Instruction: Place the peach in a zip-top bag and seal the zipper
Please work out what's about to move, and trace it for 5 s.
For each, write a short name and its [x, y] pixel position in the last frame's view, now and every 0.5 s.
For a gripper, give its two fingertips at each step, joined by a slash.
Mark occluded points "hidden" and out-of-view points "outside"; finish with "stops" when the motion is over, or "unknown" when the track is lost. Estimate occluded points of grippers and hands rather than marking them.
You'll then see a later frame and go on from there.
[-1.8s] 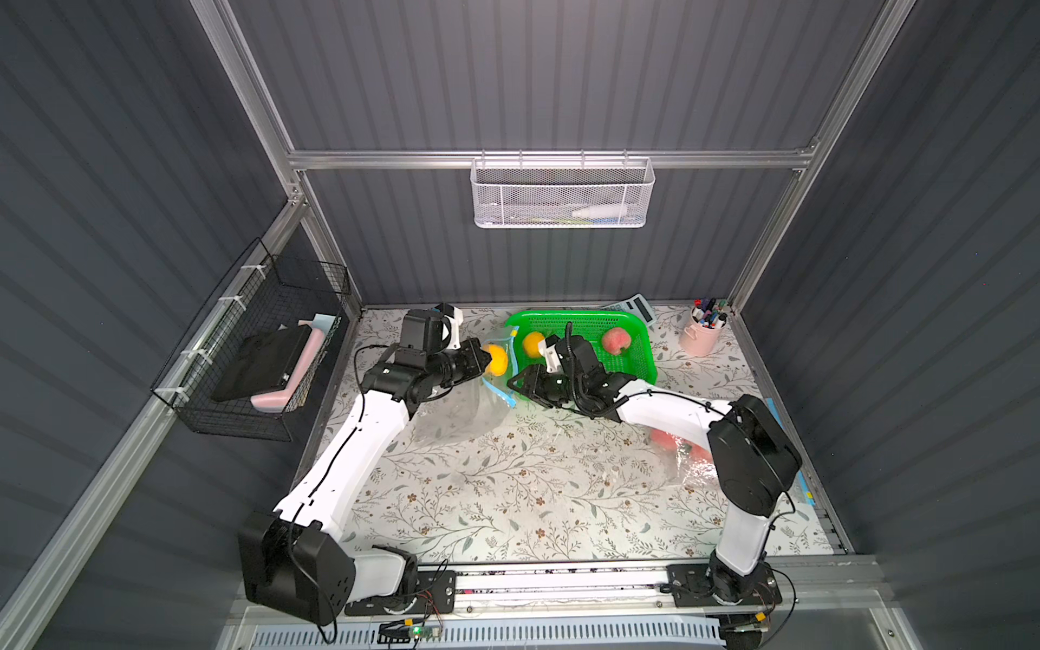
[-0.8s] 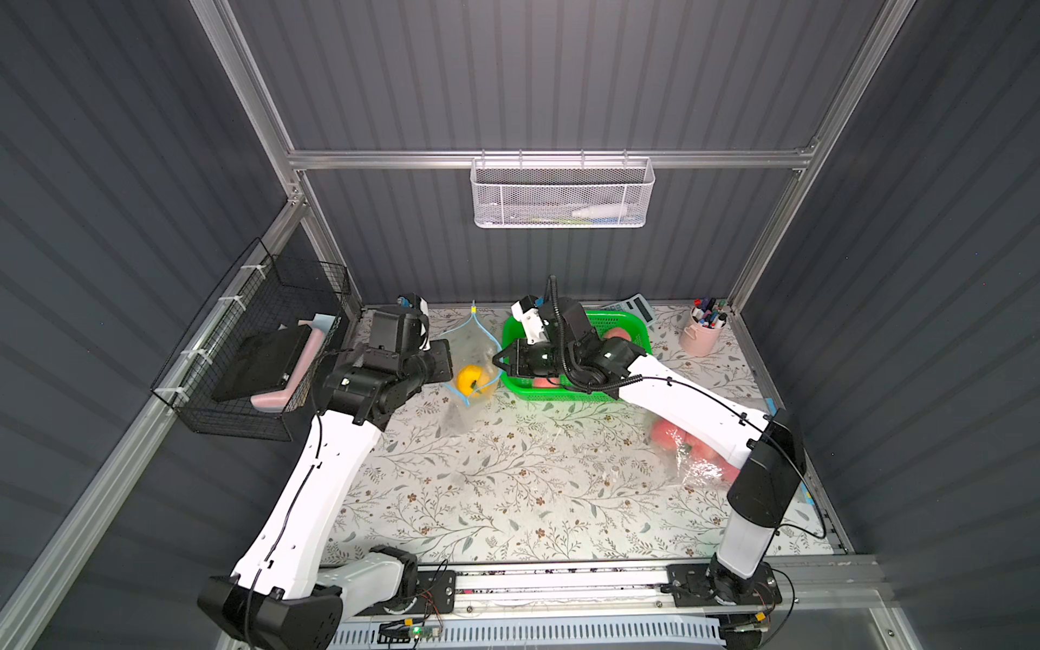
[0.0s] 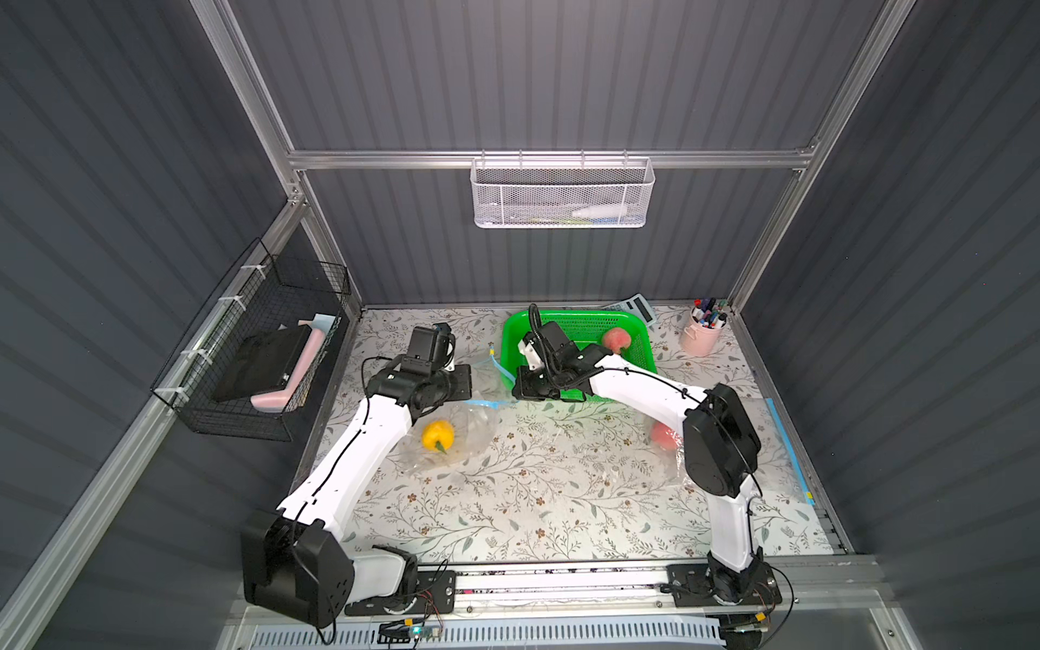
clear zip-top bag with blue zipper: [455, 416] [460, 411] [461, 409] [461, 409] [461, 409] [467, 401] [467, 400] [463, 395] stops
yellow peach with leaf: [437, 435] [448, 427] [450, 426] [450, 426] [449, 426] [456, 423] [458, 421] [457, 416] stops
yellow-orange peach: hidden hidden [533, 344] [534, 343] [539, 338] [547, 339] [519, 355] [507, 367] [493, 365] stops
robot's left gripper: [460, 381]/[461, 381] [473, 374]/[474, 374] [475, 373]/[476, 373] [478, 373]/[479, 373] [479, 374]/[480, 374] [488, 369]/[489, 369] [489, 366]/[490, 366] [481, 356]/[482, 356] stops
robot's right gripper: [512, 393]/[513, 393] [513, 362]/[538, 364] [527, 338]/[555, 346] [525, 342]/[545, 347] [533, 337]/[550, 342] [544, 338]/[560, 341] [521, 355]/[533, 352] [503, 370]/[518, 367] [486, 367]/[506, 359] [490, 356]/[514, 349] [512, 365]/[525, 368]

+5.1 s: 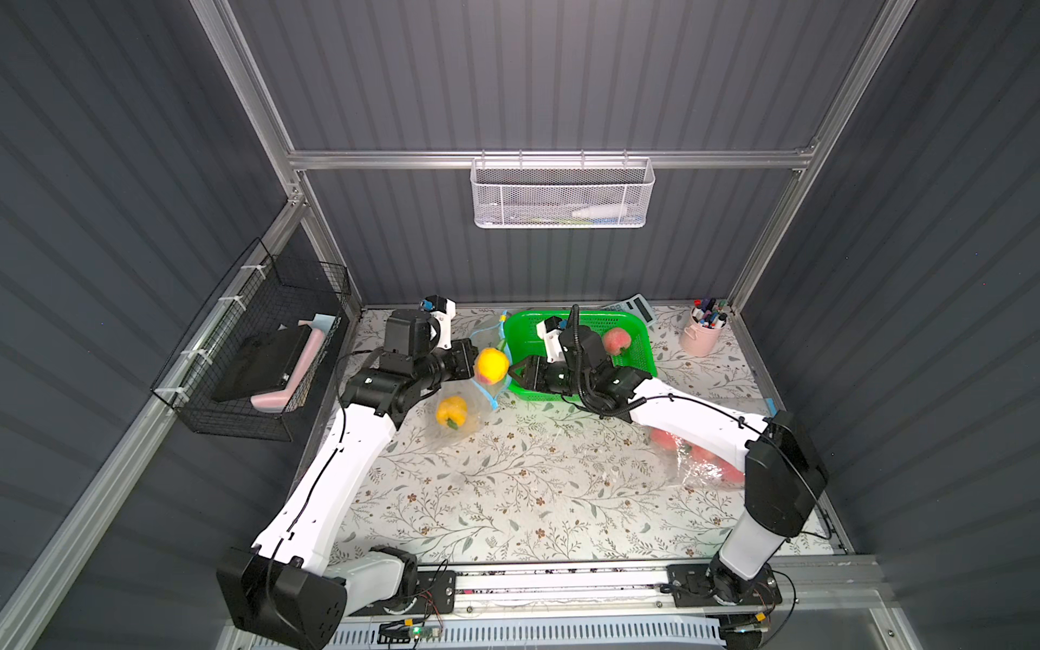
yellow peach with leaf: [452, 411] [448, 414] [442, 414] [436, 413] [427, 435] [434, 434] [434, 434] [434, 434] [435, 433] [444, 430] [460, 426]
yellow-orange peach: [491, 366] [487, 368] [466, 374] [440, 382] [437, 408] [445, 406] [445, 406] [444, 408] [445, 407] [453, 402] [467, 397]
pink peach: hidden hidden hidden [546, 380] hidden [546, 380] [546, 380] [546, 380] [557, 366] [548, 348] [508, 352]
robot's left gripper: [477, 351]/[478, 351] [472, 353]/[473, 353] [446, 357]/[447, 357] [423, 338]/[424, 338] [452, 368]/[453, 368] [469, 366]/[471, 366] [467, 367]/[468, 367] [464, 368]/[465, 368] [466, 368]/[468, 367] [470, 361]/[471, 361] [472, 357]/[473, 357]
robot's right gripper: [508, 370]/[520, 373] [505, 374]/[506, 374] [506, 356]/[507, 356] [504, 359]/[504, 359] [500, 374]/[512, 375] [540, 345]/[574, 348] [534, 375]/[567, 376] [540, 379]/[559, 381] [555, 355]/[573, 359] [550, 335]/[565, 336] [499, 353]/[511, 346]

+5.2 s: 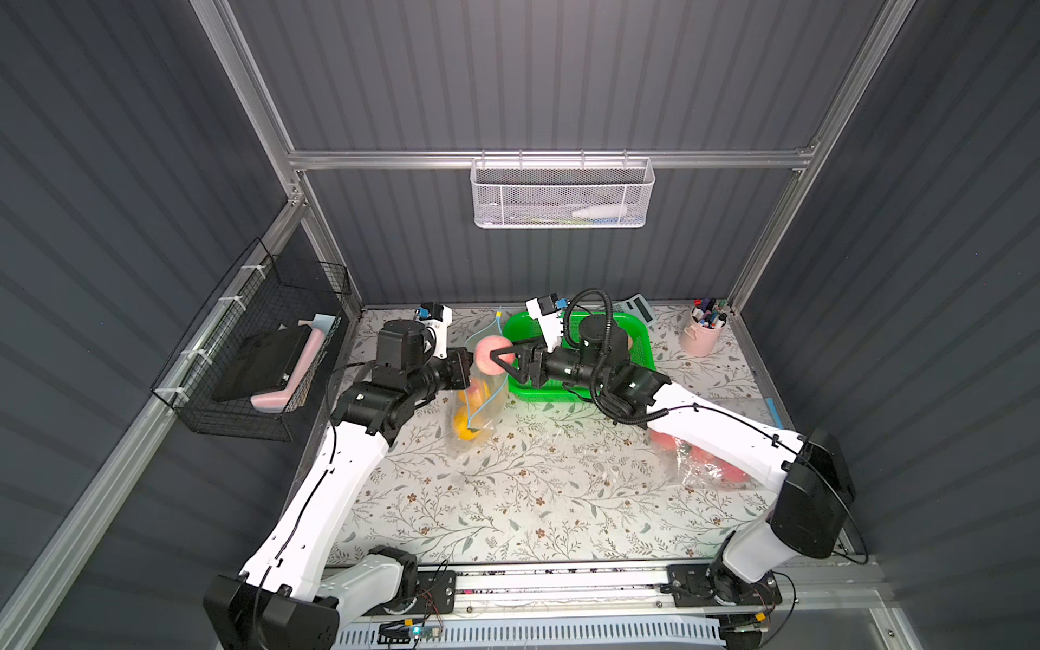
clear zip-top bag with blue zipper: [474, 390] [468, 389] [458, 387] [440, 382] [455, 395] [461, 399] [466, 404] stops
yellow peach with leaf: [466, 424] [461, 425] [452, 427] [437, 429] [439, 435] stops
yellow-orange peach: [473, 395] [463, 398] [452, 397] [440, 388] [442, 405] [447, 406] stops
pink peach: [492, 354] [481, 372] [468, 388] [450, 403] [460, 416] [464, 418] stops
pink peach: [616, 340] [616, 340] [616, 340] hidden hidden hidden hidden [611, 341] [610, 339] [593, 333] [544, 341]
robot's left gripper: [473, 356]/[474, 356] [465, 352]/[466, 352] [454, 354]/[455, 353] [418, 358]/[420, 358] [457, 359]/[459, 359] [478, 370]/[479, 370] stops
robot's right gripper: [492, 354]/[505, 347] [483, 351]/[502, 342] [490, 346]/[520, 333] [546, 328]/[583, 328] [590, 351]/[624, 358] [597, 333]/[628, 340] [599, 339]/[629, 340] [600, 338]/[628, 337] [600, 337]/[624, 338] [591, 321]/[614, 325] [532, 331]/[550, 328]

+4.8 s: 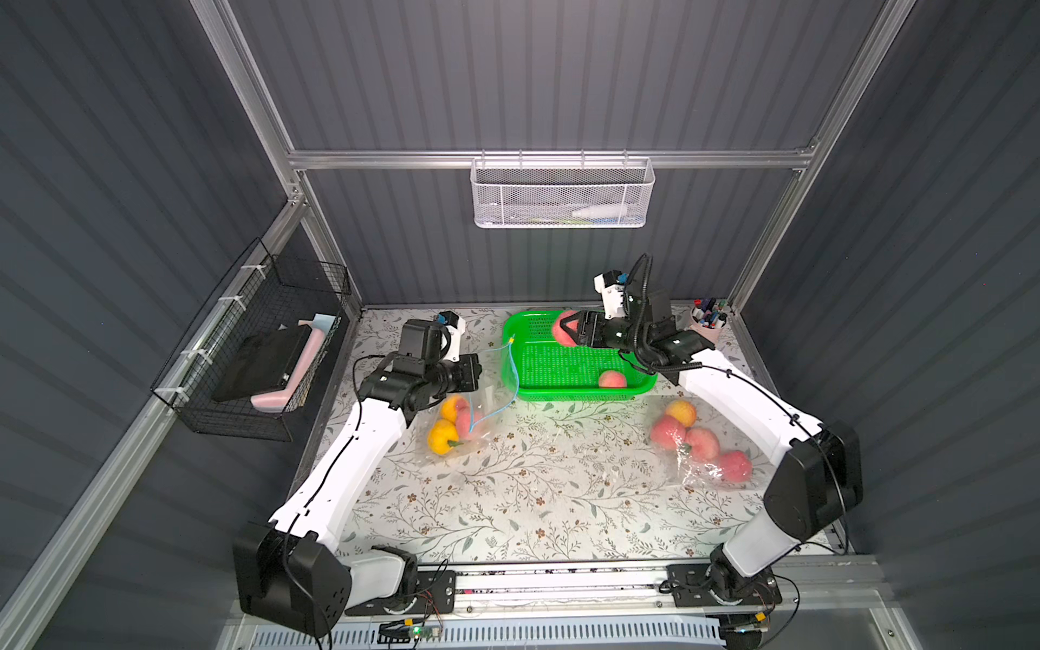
clear zip-top bag with blue zipper: [470, 406] [466, 405] [464, 402] [458, 395] [444, 390] [440, 398] [457, 405] stops
yellow peach with leaf: [444, 437] [442, 437] [445, 434] [440, 435] [442, 442] [419, 439] [427, 439] stops
yellow-orange peach: [455, 409] [452, 408] [450, 404] [442, 404] [436, 408] [426, 409] [436, 413] stops
pink peach: [470, 422] [466, 419] [465, 415] [461, 414] [455, 413] [442, 419] [455, 422] stops
pink peach: [567, 330] [509, 357] [491, 378] [464, 383] [445, 382] [437, 396] [450, 401] stops
pink peach: [611, 382] hidden hidden hidden [611, 382] [611, 382] [611, 382] [597, 367] [583, 352] [569, 336] [508, 359]
robot's left gripper: [480, 369]/[481, 369] [478, 366]/[479, 366] [474, 359]/[475, 359] [459, 360]/[460, 360] [419, 359]/[421, 359] [445, 362]/[446, 362] [471, 366]/[472, 366] stops
robot's right gripper: [561, 324]/[581, 325] [505, 356]/[521, 349] [489, 369]/[513, 360] [512, 339]/[543, 331] [566, 343]/[604, 345] [592, 368]/[628, 371] [598, 380]/[627, 381] [603, 370]/[626, 373] [604, 342]/[626, 346] [563, 333]/[581, 332] [498, 362]/[514, 354]

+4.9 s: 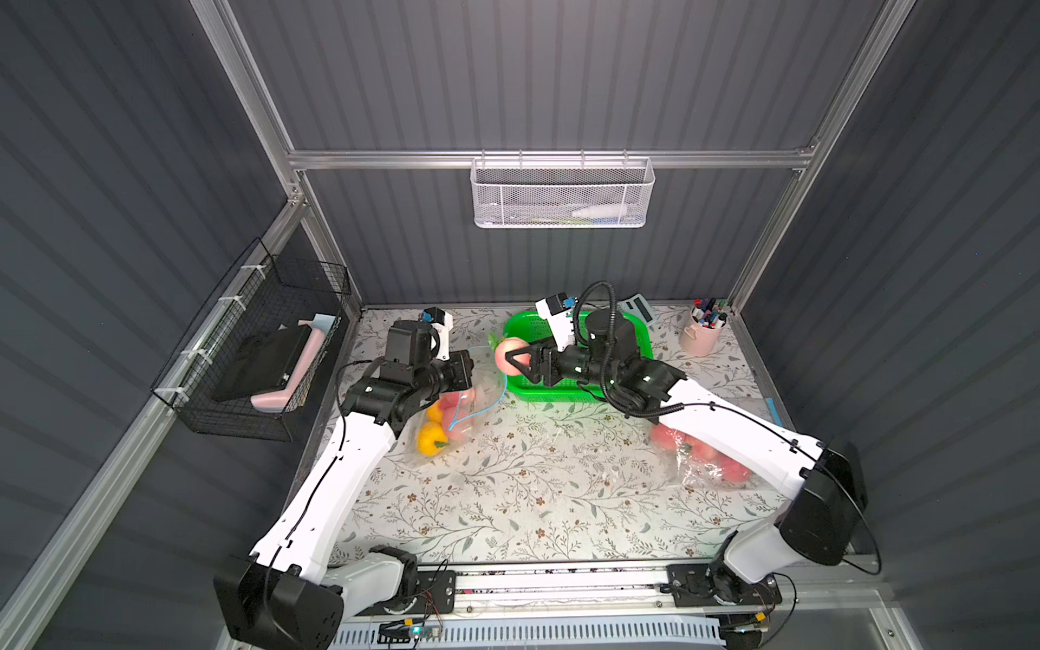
clear zip-top bag with blue zipper: [458, 403] [460, 403] [460, 403] [460, 403] [460, 403] [491, 395] [526, 392] [544, 399] [547, 405] [548, 406] [548, 397]
yellow peach with leaf: [431, 439] [434, 437] [432, 439] [432, 439] [432, 439] [474, 435] [513, 437] [532, 443] [535, 446] [536, 449] [530, 442]
yellow-orange peach: [437, 413] [439, 409] [437, 411] [437, 411] [437, 411] [473, 409] [500, 411] [512, 417] [512, 421] [512, 424] [504, 424]
pink peach: [458, 424] [458, 421] [457, 421] [457, 422] [458, 422] [488, 416] [521, 416] [539, 421] [542, 424] [543, 427] [536, 420]
pink peach: [453, 400] [455, 398] [452, 400] [452, 400] [452, 400] [484, 387] [508, 385] [516, 391] [516, 395] stops
pink peach: [512, 356] [491, 372] [473, 400] [474, 399] [474, 398] [494, 391] [522, 393] [536, 402] [537, 407] [538, 411] [546, 407]
robot's left gripper: [472, 363]/[473, 363] [468, 361]/[469, 360] [465, 362]/[466, 361] [465, 361]/[466, 361] [462, 361]/[469, 359] [441, 344]/[480, 338] [442, 331]/[485, 330] [504, 335]/[526, 359] [525, 337]/[532, 364] [529, 338]/[532, 353] [526, 341]/[527, 342]
robot's right gripper: [507, 356]/[523, 348] [484, 373]/[505, 363] [493, 356]/[516, 348] [496, 361]/[513, 358] [499, 363]/[500, 363] [503, 360]/[504, 359] [536, 339]/[536, 339] [542, 358]/[542, 358] [546, 366]/[546, 365] [547, 368]/[547, 367] [554, 364]/[556, 350]

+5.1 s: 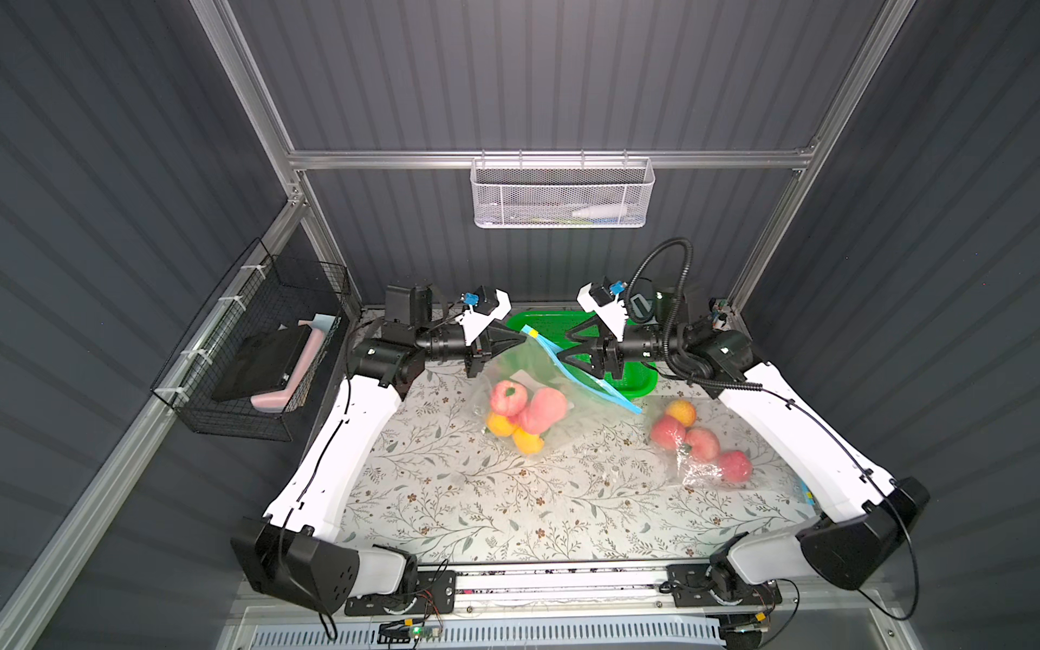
robot's right gripper: [558, 356]/[565, 336] [528, 346]/[537, 327] [522, 352]/[524, 342] [524, 348]/[526, 341] [525, 344]/[528, 334] [525, 348]/[526, 345] [528, 352]/[528, 349] stops

